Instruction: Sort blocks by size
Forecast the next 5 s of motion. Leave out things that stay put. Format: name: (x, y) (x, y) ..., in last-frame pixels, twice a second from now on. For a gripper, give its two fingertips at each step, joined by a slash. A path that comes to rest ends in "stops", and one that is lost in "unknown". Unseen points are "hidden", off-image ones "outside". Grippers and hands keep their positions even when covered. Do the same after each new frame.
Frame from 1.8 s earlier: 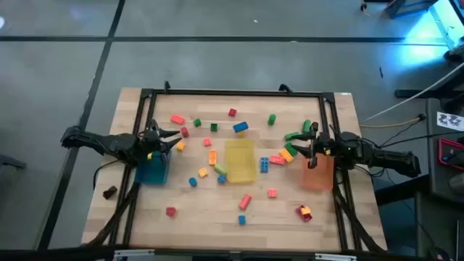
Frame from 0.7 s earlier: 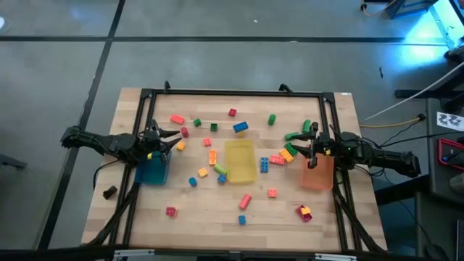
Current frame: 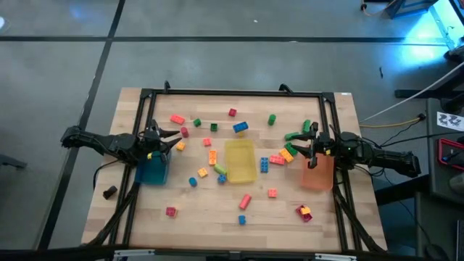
dark red cylinder block: (184, 132) (184, 132) (184, 132) (184, 132) (184, 132) (184, 132) hidden (184, 132) hidden hidden (186, 122)
robot's left gripper: (180, 132)/(182, 138) (176, 124)/(178, 129) (173, 110)/(176, 114) (178, 115)/(182, 118) (179, 120)/(183, 123) (180, 126)/(184, 129) (181, 126)/(184, 129) (181, 124)/(188, 129) (179, 128)/(186, 133) (181, 132)/(185, 136) (179, 130)/(183, 133)

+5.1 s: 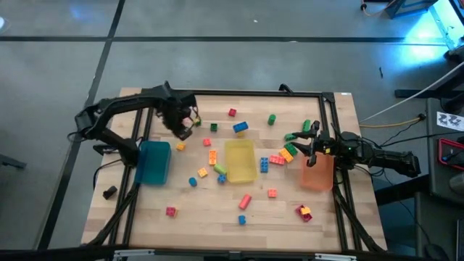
dark red cylinder block: (186, 122) hidden (160, 169) stops
long coral red brick: hidden (178, 120) (178, 120) hidden hidden hidden hidden hidden hidden hidden (199, 115)
small green block: (197, 123) (197, 123) (197, 123) (197, 123) (197, 123) (197, 123) (197, 123) (197, 123) (197, 122) (197, 122) (209, 121)
robot's left gripper: (173, 133)/(176, 136) (155, 148)/(160, 152) (155, 149)/(160, 154) (181, 121)/(183, 128) (180, 117)/(180, 124) (179, 116)/(178, 123) (181, 114)/(180, 121) (182, 114)/(181, 120) (182, 114)/(181, 120) (184, 115)/(183, 121) (196, 116)/(196, 121)

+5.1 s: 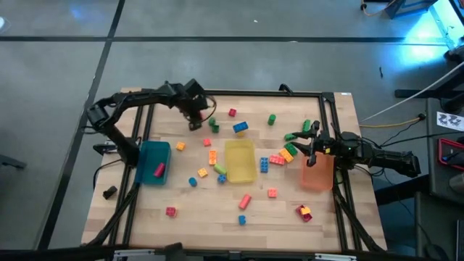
long coral red brick: (199, 115) (225, 128) (241, 152) (244, 154) stops
long green brick: (306, 127) (306, 127) (306, 127) (306, 127) (306, 127) (306, 127) (307, 127) (301, 126) (284, 126) (267, 125) (254, 130)
robot's left gripper: (202, 116)/(203, 120) (230, 130)/(230, 135) (246, 150)/(244, 157) (248, 149)/(245, 157) (244, 127)/(244, 135) (238, 114)/(239, 121) (234, 112)/(235, 118) (234, 112)/(235, 119) (234, 112)/(235, 119) (233, 111)/(234, 117) (231, 106)/(232, 112)
robot's right gripper: (291, 142)/(292, 134) (291, 140)/(293, 132) (295, 129)/(298, 123) (304, 116)/(310, 113) (298, 117)/(306, 116) (304, 123)/(312, 123) (306, 125)/(314, 125) (306, 129)/(312, 128) (299, 124)/(303, 123) (273, 122)/(276, 120) (250, 144)/(251, 140)

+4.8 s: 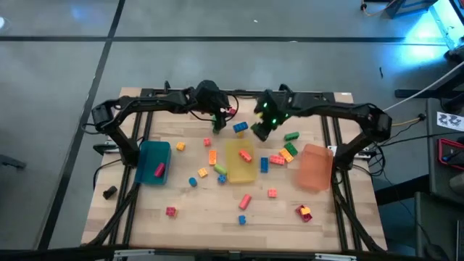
long green brick: (257, 124) (249, 138) (240, 152) (236, 158) stops
robot's left gripper: (231, 107)/(233, 114) (231, 107)/(233, 113) (230, 111)/(232, 118) (233, 113)/(235, 119) (235, 119)/(237, 129) (238, 122)/(239, 131) (239, 122)/(240, 132) (237, 119)/(239, 129) (238, 120)/(239, 130) (241, 104)/(244, 112) (253, 103)/(257, 111)
robot's right gripper: (255, 134)/(257, 131) (243, 152)/(246, 147) (250, 146)/(253, 139) (272, 120)/(277, 113) (282, 123)/(288, 116) (279, 129)/(284, 123) stops

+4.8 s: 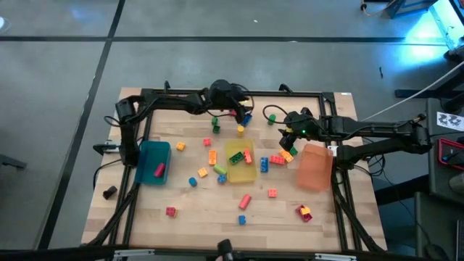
robot's left gripper: (250, 99)/(254, 107) (250, 107)/(254, 114) (247, 110)/(252, 117) (245, 111)/(250, 118) (243, 104)/(246, 112) (220, 96)/(224, 104) (212, 101)/(216, 109) (211, 105)/(215, 113) (212, 105)/(216, 112) stops
robot's right gripper: (279, 130)/(284, 123) (279, 130)/(284, 123) (279, 130)/(284, 123) (279, 130)/(284, 123) (267, 129)/(270, 121) (255, 122)/(255, 114) (247, 122)/(245, 114) (250, 124)/(247, 118) (250, 124)/(248, 120) (253, 123)/(251, 119) (258, 113)/(256, 109)

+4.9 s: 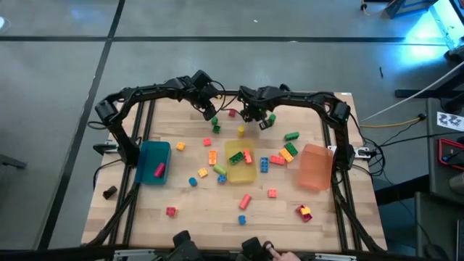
robot's left gripper: (212, 104)/(215, 111) (200, 97)/(204, 105) (188, 109)/(192, 117) (187, 118)/(189, 127) (188, 125)/(188, 135) (203, 125)/(206, 134) (223, 142)/(225, 150) (226, 142)/(226, 150) (227, 141)/(227, 148) (231, 144)/(230, 152) (234, 147)/(234, 153)
robot's right gripper: (257, 114)/(255, 111) (254, 114)/(253, 110) (248, 144)/(246, 139) (247, 156)/(244, 152) (245, 160)/(240, 152) (245, 162)/(240, 154) (245, 156)/(240, 147) (244, 156)/(239, 148) (241, 154)/(237, 145) stops

